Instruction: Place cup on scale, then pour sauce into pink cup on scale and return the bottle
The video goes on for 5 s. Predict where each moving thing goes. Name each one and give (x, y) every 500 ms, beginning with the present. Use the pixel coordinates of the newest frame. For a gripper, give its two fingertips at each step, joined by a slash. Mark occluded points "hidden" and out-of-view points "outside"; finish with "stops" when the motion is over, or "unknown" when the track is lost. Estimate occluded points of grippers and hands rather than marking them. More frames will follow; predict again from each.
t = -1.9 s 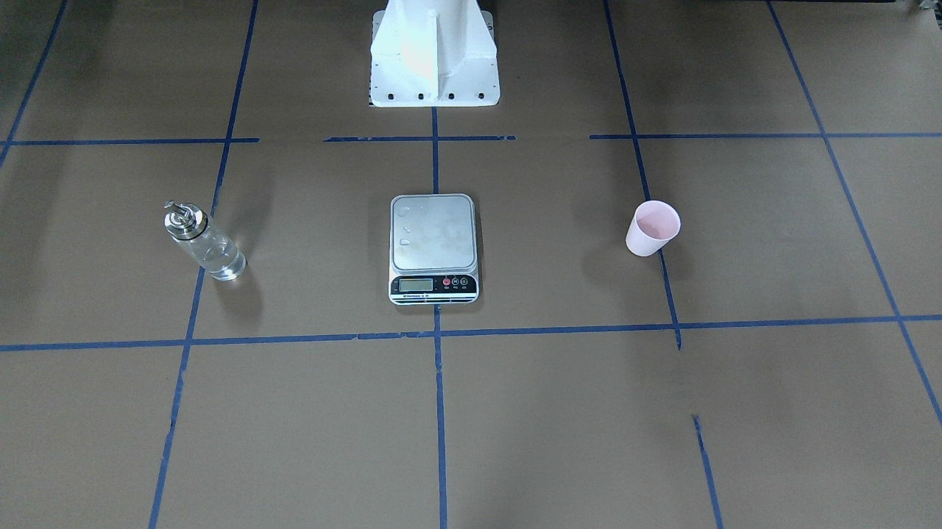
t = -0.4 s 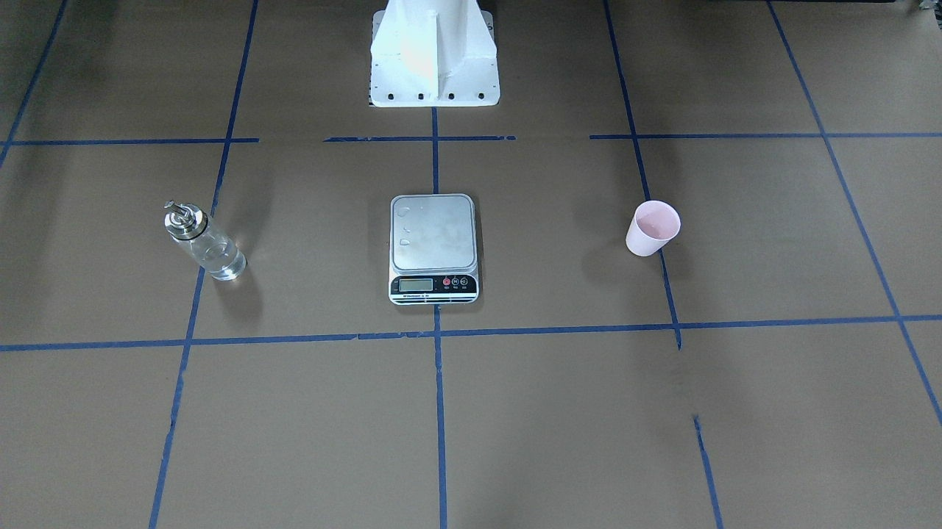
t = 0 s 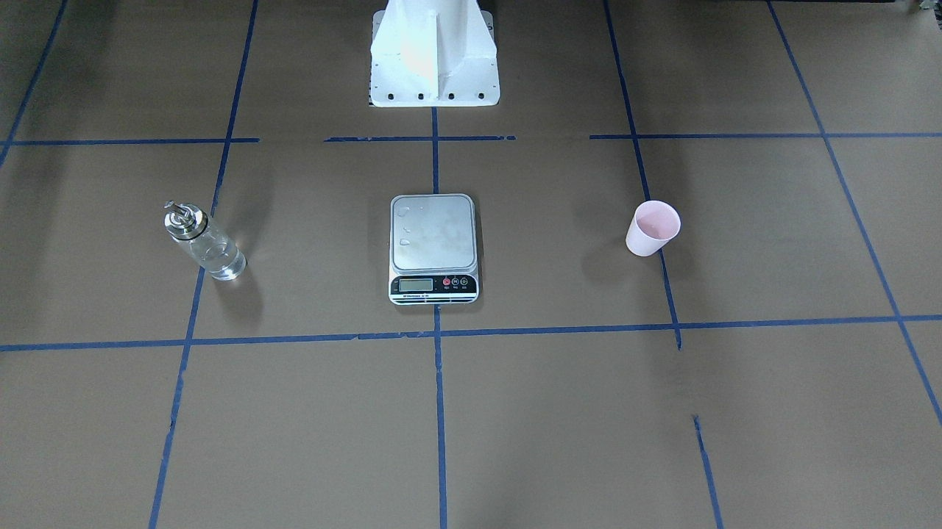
pink cup: (652, 228) (652, 228) (652, 228) (652, 228) (649, 227) (647, 227) (640, 221) (580, 216) (498, 213) (459, 215) (431, 216)
robot's left gripper: outside outside/(888, 190) (788, 227)/(737, 211) (714, 237)/(670, 234) (696, 232)/(655, 229) (688, 230)/(660, 228) (661, 224)/(660, 224) (629, 213)/(627, 213) (522, 214)/(520, 214) (470, 212)/(468, 212) (454, 216)/(450, 216)

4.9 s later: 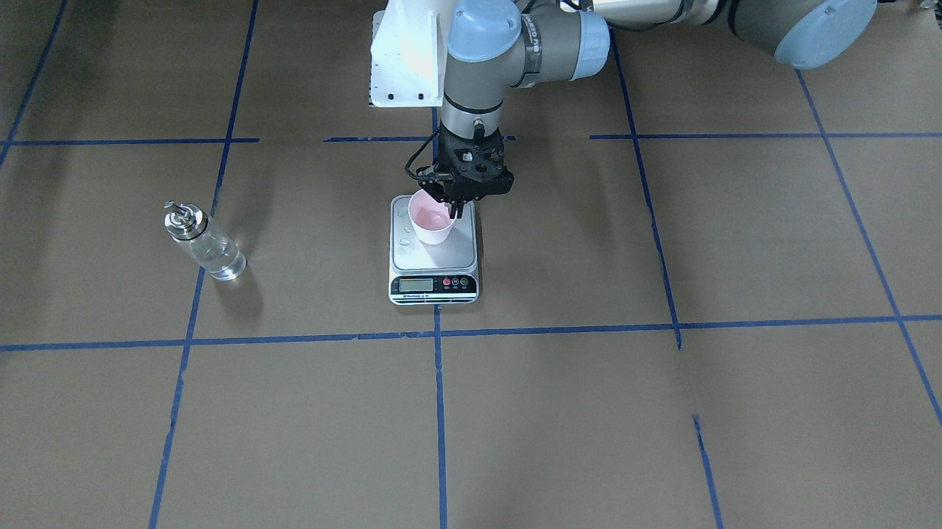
robot's left gripper: (454, 216)/(452, 216) (463, 209)/(434, 210) (535, 179)/(476, 171) (759, 214)/(690, 196) outside outside outside outside stops
robot's right gripper: outside outside outside outside (27, 139)/outside (145, 118)/(87, 133) (195, 135)/(139, 143) (219, 169)/(166, 177) (229, 202)/(176, 209) (236, 220)/(183, 226) (235, 227)/(181, 232)

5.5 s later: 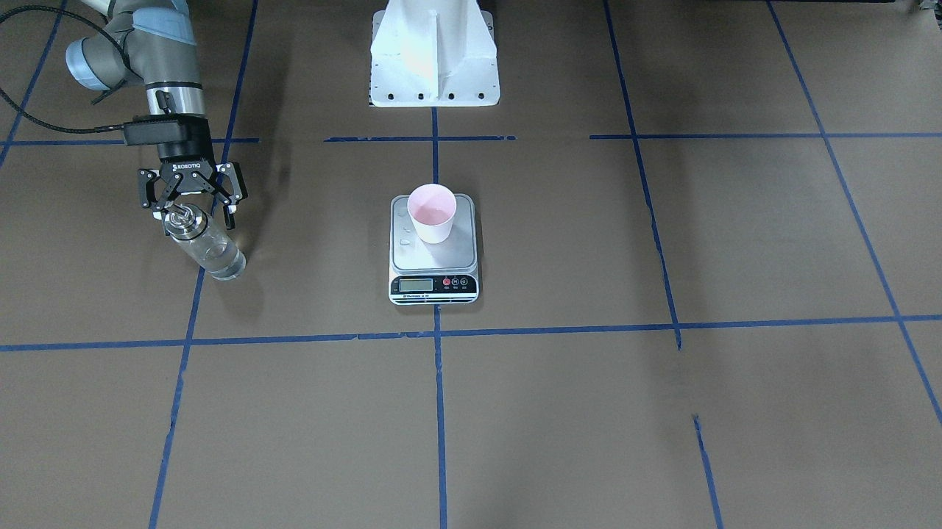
clear glass bottle with metal spout: (206, 242) (206, 242) (206, 242) (205, 242) (200, 242) (195, 242) (201, 236) (233, 234) (277, 235) (292, 232) (305, 228)
robot's right gripper: (229, 230)/(173, 235) (227, 232)/(170, 236) (234, 241)/(178, 246) (233, 251)/(180, 255) (229, 252)/(189, 258) (220, 255)/(177, 261) (229, 248)/(186, 257) (240, 244)/(196, 253) (297, 253)/(255, 256) (328, 235)/(301, 227) (326, 242)/(311, 230)

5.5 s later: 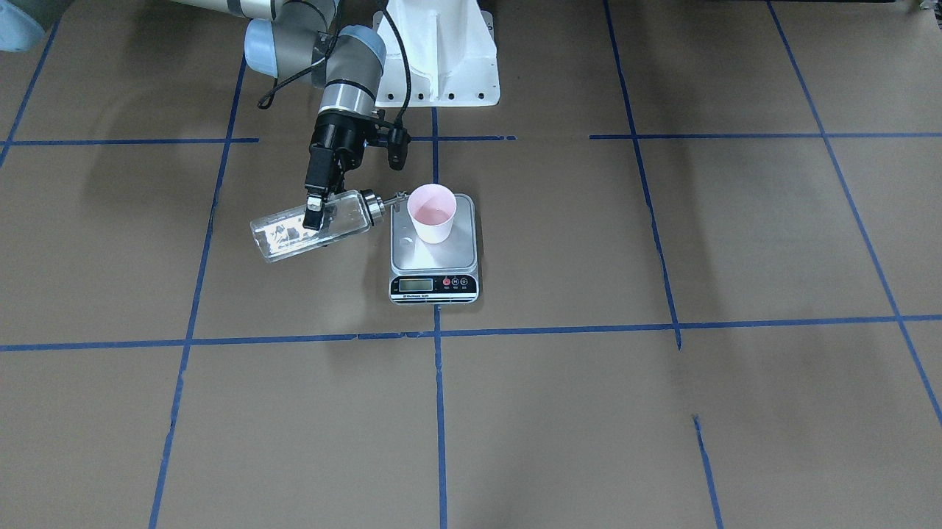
clear glass bottle with metal spout: (318, 225) (318, 225) (319, 224) (320, 223) (324, 220) (328, 218) (333, 212) (339, 198) (322, 188) (285, 188) (247, 200)
robot's right gripper: (318, 245)/(310, 231) (313, 246)/(312, 231) (315, 244)/(315, 228) (315, 244)/(316, 227) (315, 244)/(316, 228) (319, 241)/(317, 224) (340, 236)/(323, 222) (358, 220)/(325, 212) (351, 207)/(310, 204) (304, 206)/(259, 207) (282, 214)/(238, 217)

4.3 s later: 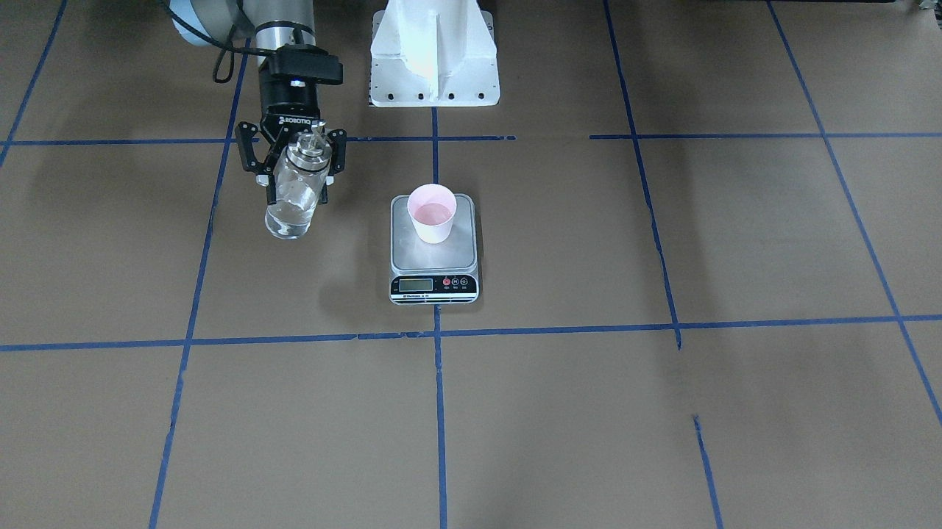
clear glass bottle with metal spout: (299, 184) (261, 195) (223, 207) (215, 213) (208, 220) (205, 224) (202, 227) stops
robot's right gripper: (319, 205)/(275, 206) (291, 211)/(246, 212) (251, 223)/(209, 225) (231, 233)/(191, 234) (230, 237)/(190, 238) (228, 241)/(189, 241) (226, 243)/(187, 244) (232, 241)/(175, 241) (233, 239)/(177, 239) (244, 224)/(190, 226) (221, 194)/(169, 200)

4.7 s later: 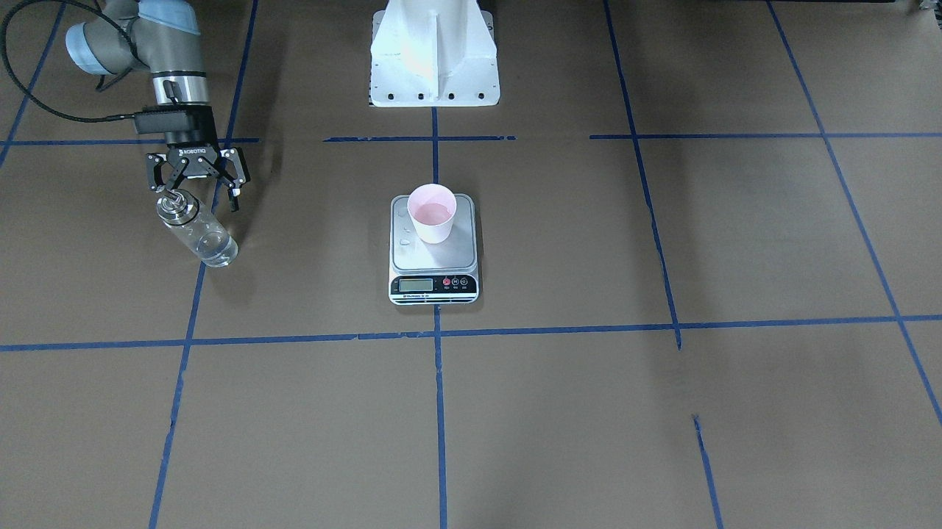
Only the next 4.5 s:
robot's right gripper: (233, 211)/(180, 215) (215, 184)/(162, 191) (180, 179)/(126, 190) (75, 194)/(14, 208) outside outside outside outside outside outside

